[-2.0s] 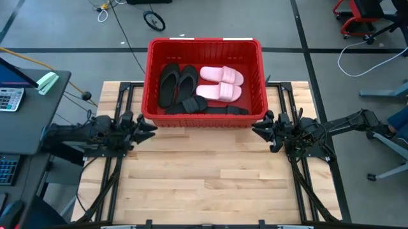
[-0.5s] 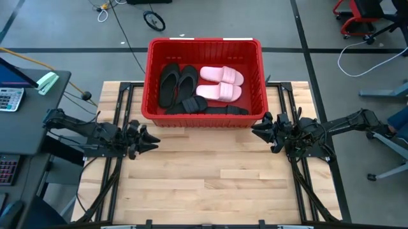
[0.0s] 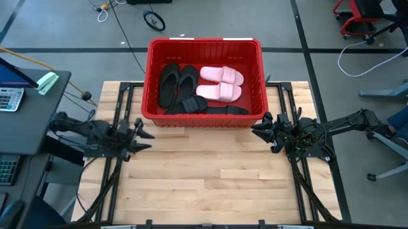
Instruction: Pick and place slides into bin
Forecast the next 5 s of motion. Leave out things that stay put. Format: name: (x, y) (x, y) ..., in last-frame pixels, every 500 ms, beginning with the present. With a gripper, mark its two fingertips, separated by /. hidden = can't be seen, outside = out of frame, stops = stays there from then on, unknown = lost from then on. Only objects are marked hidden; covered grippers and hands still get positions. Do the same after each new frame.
robot's left gripper: (155, 139)/(153, 147) (153, 146)/(149, 154) (156, 150)/(152, 157) stops
robot's right gripper: (252, 131)/(250, 127) (252, 131)/(250, 127) (251, 131)/(250, 127) (251, 131)/(250, 127) (253, 133)/(252, 129) (262, 141)/(259, 136) (270, 156)/(267, 151) (276, 158)/(272, 153) (275, 160)/(271, 155) (271, 161)/(267, 156) (266, 161)/(262, 156)

